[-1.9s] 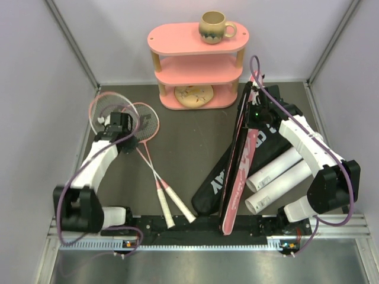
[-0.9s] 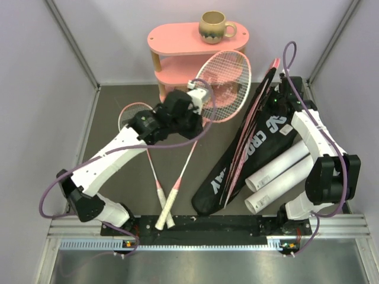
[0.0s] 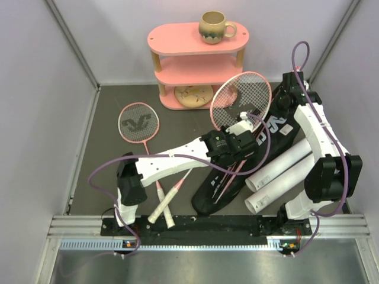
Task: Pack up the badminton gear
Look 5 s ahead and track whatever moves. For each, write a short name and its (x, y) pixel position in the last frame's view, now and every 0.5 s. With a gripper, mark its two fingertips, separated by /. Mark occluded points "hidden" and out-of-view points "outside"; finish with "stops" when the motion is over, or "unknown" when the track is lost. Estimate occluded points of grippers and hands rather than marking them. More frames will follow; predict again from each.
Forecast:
pink badminton racket: (211, 147) (213, 148) (217, 149) (219, 170) (218, 170) (220, 170) (221, 170) (222, 171) (221, 169) (219, 165) (219, 165)
pink racket bag: (253, 136) (254, 136) (249, 130) (246, 126) (248, 125) stops
robot's left gripper: (212, 141)/(212, 141) (212, 144)/(212, 144) (221, 148)/(221, 148) (231, 165)/(231, 165) (230, 160)/(230, 160) (232, 157)/(232, 157) (235, 155)/(235, 155) (237, 158)/(237, 158) (232, 156)/(232, 156) (230, 155)/(230, 155) (230, 153)/(230, 153)
robot's right gripper: (270, 112)/(270, 113) (271, 112)/(271, 112) (264, 107)/(264, 107) (259, 104)/(260, 105) (262, 103)/(262, 103) stops

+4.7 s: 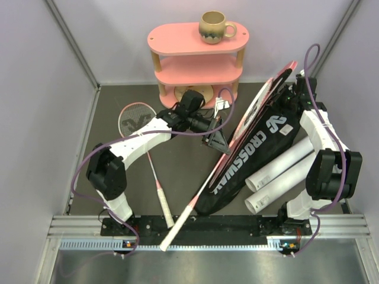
pink badminton racket: (219, 163) (220, 166) (221, 169) (221, 169) (219, 168) (220, 165) (228, 158) (224, 157) (223, 157) (228, 150) (231, 143)
pink racket bag: (250, 126) (250, 126) (249, 125) (249, 126) (247, 125) (242, 126) (235, 130) (236, 132) (236, 131) (235, 135) (232, 139)
robot's left gripper: (230, 153)/(230, 153) (234, 157)/(234, 157) (234, 157)/(234, 157) (233, 158)/(233, 158) (227, 158)/(227, 158) (231, 151)/(231, 151) (238, 140)/(241, 139) (214, 156)/(223, 162) (183, 205)/(197, 216) (190, 202)/(192, 204) (200, 182)/(203, 185)
robot's right gripper: (264, 104)/(264, 104) (264, 104)/(264, 104) (264, 104)/(264, 105) (264, 104)/(264, 105) (262, 106)/(263, 106) (256, 113)/(257, 113) (252, 117)/(252, 117) (251, 121)/(251, 121) (251, 119)/(251, 119) (252, 119)/(252, 119) (247, 120)/(247, 120)

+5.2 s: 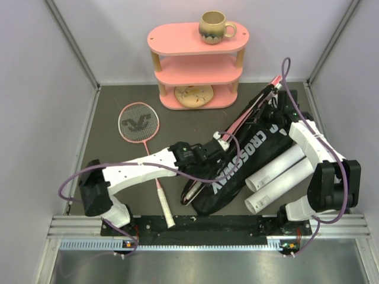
pink badminton racket: (230, 144) (229, 144) (229, 144) (229, 144) (229, 143) (232, 135) (236, 131) (240, 131) stops
pink badminton racket: (151, 162) (151, 162) (151, 162) (152, 161) (152, 150) (174, 157) (187, 149) (195, 140) (201, 146) (202, 150) (205, 153)
pink racket bag: (230, 140) (229, 141) (229, 141) (229, 141) (229, 140) (233, 132) (237, 127) (241, 127) stops
robot's left gripper: (200, 174)/(211, 181) (151, 158)/(171, 154) (144, 167)/(158, 159) (153, 171)/(159, 167) (155, 161)/(155, 161) (179, 173)/(179, 173) (176, 164)/(176, 164) (184, 157)/(184, 157) (189, 162)/(189, 162) (189, 165)/(189, 165) (194, 166)/(194, 166)
robot's right gripper: (246, 122)/(246, 122) (247, 124)/(247, 124) (247, 123)/(247, 123) (246, 123)/(247, 123) (246, 122)/(246, 122) (248, 108)/(249, 109) (258, 110)/(259, 110) stops

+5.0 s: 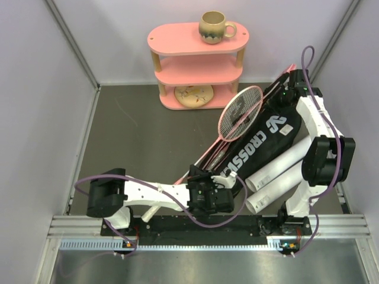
pink badminton racket: (242, 131) (239, 133) (233, 137) (230, 140) (229, 140) (228, 141) (226, 142) (225, 144) (223, 146) (223, 147) (220, 149)
pink badminton racket: (205, 153) (211, 153) (219, 151) (220, 154) (220, 155) (219, 153) (223, 146) (225, 142) (223, 145) (222, 146) (220, 148)
pink racket bag: (244, 128) (239, 128) (234, 133) (231, 137) (230, 137) (228, 138) (227, 139) (225, 141) (223, 145) (223, 147) (221, 149)
robot's left gripper: (193, 166)/(193, 166) (202, 166)/(202, 166) (210, 162)/(210, 162) (216, 156)/(216, 156) (215, 159)/(220, 163) (211, 163)/(214, 165) (221, 149)/(221, 149) (220, 140)/(233, 149) (216, 131)/(231, 142) (221, 146)/(231, 153) (218, 150)/(219, 150)
robot's right gripper: (261, 109)/(261, 109) (257, 114)/(258, 115) (250, 116)/(250, 116) (246, 118)/(246, 119) (245, 120)/(245, 120) (245, 120)/(245, 120) (241, 126)/(241, 126) (238, 126)/(238, 126) (237, 128)/(237, 128) (235, 124)/(236, 127) (252, 103)/(258, 108)

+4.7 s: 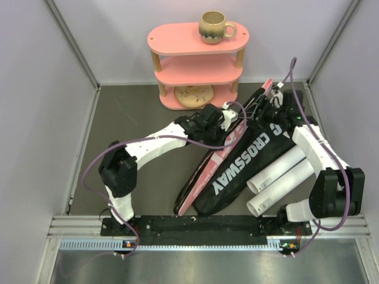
pink badminton racket: (223, 148) (219, 149) (219, 150) stops
pink badminton racket: (223, 147) (219, 148) (219, 149) stops
pink racket bag: (224, 147) (220, 150) (219, 151) (219, 151) (219, 151) (219, 151) (218, 151) stops
robot's left gripper: (221, 148)/(223, 149) (217, 151)/(218, 151) (217, 152)/(217, 152) (217, 152)/(217, 152) (217, 153)/(218, 153) (217, 153)/(218, 153) (216, 152)/(217, 153) (212, 154)/(212, 155) stops
robot's right gripper: (239, 117)/(245, 123) (252, 99)/(256, 103) (256, 105)/(262, 109) (260, 112)/(264, 114) (256, 113)/(260, 115) (256, 114)/(256, 114) (252, 115)/(252, 115) (222, 146)/(222, 146) (229, 143)/(233, 145) (229, 130)/(235, 131) (227, 131)/(231, 132)

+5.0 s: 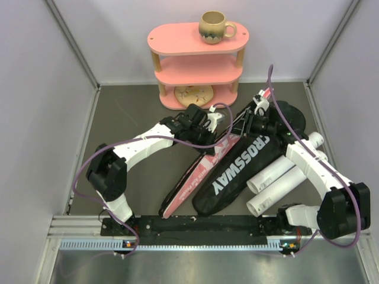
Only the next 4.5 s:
robot's left gripper: (214, 154)/(214, 155) (214, 154)/(214, 155) (214, 154)/(214, 155) (218, 132)/(224, 135) (234, 121)/(241, 123) (244, 123)/(244, 123) (244, 120)/(244, 120) (243, 114)/(243, 114) (239, 114)/(239, 114) (237, 115)/(237, 115)
robot's right gripper: (227, 131)/(231, 131) (225, 131)/(228, 132) (226, 132)/(227, 132) (224, 134)/(225, 134) (224, 134)/(224, 134) (226, 134)/(226, 134) (206, 157)/(206, 157) (178, 199)/(178, 199) (162, 208)/(162, 208) (160, 218)/(161, 216)

